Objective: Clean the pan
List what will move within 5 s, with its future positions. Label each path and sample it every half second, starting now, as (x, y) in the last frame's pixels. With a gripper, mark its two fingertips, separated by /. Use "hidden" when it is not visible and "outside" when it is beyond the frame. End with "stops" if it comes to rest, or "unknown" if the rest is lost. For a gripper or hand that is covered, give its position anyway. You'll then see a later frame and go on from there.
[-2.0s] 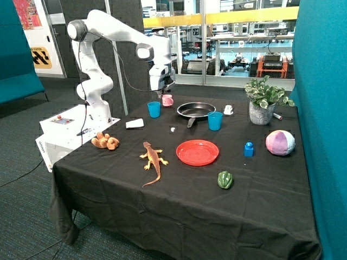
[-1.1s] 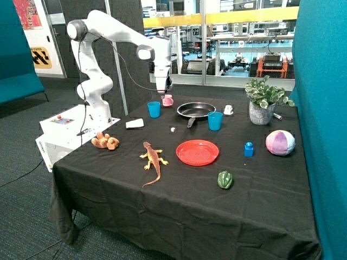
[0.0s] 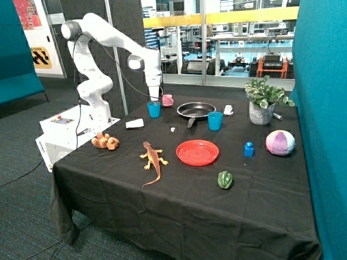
gripper: (156, 105)/(156, 102) (154, 110)/(154, 106) (152, 114)/(152, 110) (147, 119)/(147, 113) (143, 120)/(143, 115) (141, 122)/(141, 117) (138, 123)/(139, 118) (138, 126)/(139, 120) (137, 127)/(138, 122) stops

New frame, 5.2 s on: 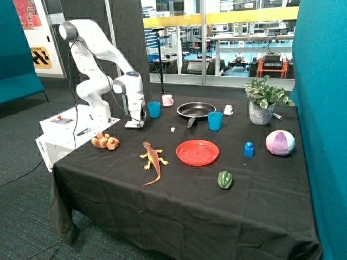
white sponge: (134, 123) (135, 123) (135, 123) (136, 122) (137, 120) (138, 118) (142, 113) (147, 107) (152, 102) (158, 98) (165, 96)
gripper: (139, 127)/(140, 123) (140, 127)/(140, 123) (140, 126)/(140, 124) (141, 124)/(141, 123) (141, 122)/(141, 122) (142, 120)/(142, 120) (147, 115)/(147, 115) (152, 109)/(152, 109) (158, 104)/(158, 103) (165, 99)/(164, 99) (170, 97)/(170, 97)

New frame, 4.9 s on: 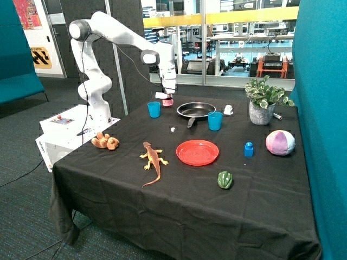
white sponge: (163, 96) (172, 95) (177, 98) (183, 101) (188, 103) (190, 106) (191, 109) (193, 110) (193, 112) (191, 112) (189, 111)
gripper: (169, 97)/(169, 97) (177, 96)/(177, 96) (185, 97)/(185, 97) (189, 101)/(189, 101) (193, 105)/(193, 105) (195, 107)/(195, 107) (196, 110)/(196, 110) (199, 111)/(199, 111) (200, 113)/(200, 113) (193, 116)/(193, 116) (190, 114)/(190, 114)

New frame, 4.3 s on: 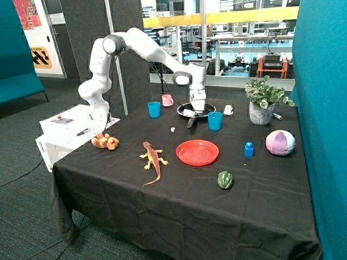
white sponge: (191, 113) (190, 111) (189, 110) (188, 109) (193, 108) (196, 110) (196, 113) (190, 113) (185, 110) (184, 106) (184, 103)
gripper: (196, 115)/(196, 115) (190, 115)/(190, 115) (190, 112)/(190, 112) (193, 111)/(193, 111) (197, 110)/(197, 110) (202, 111)/(202, 111) (201, 114)/(201, 114) (195, 114)/(195, 114) (190, 112)/(190, 112) (189, 106)/(189, 106) (189, 104)/(189, 104)

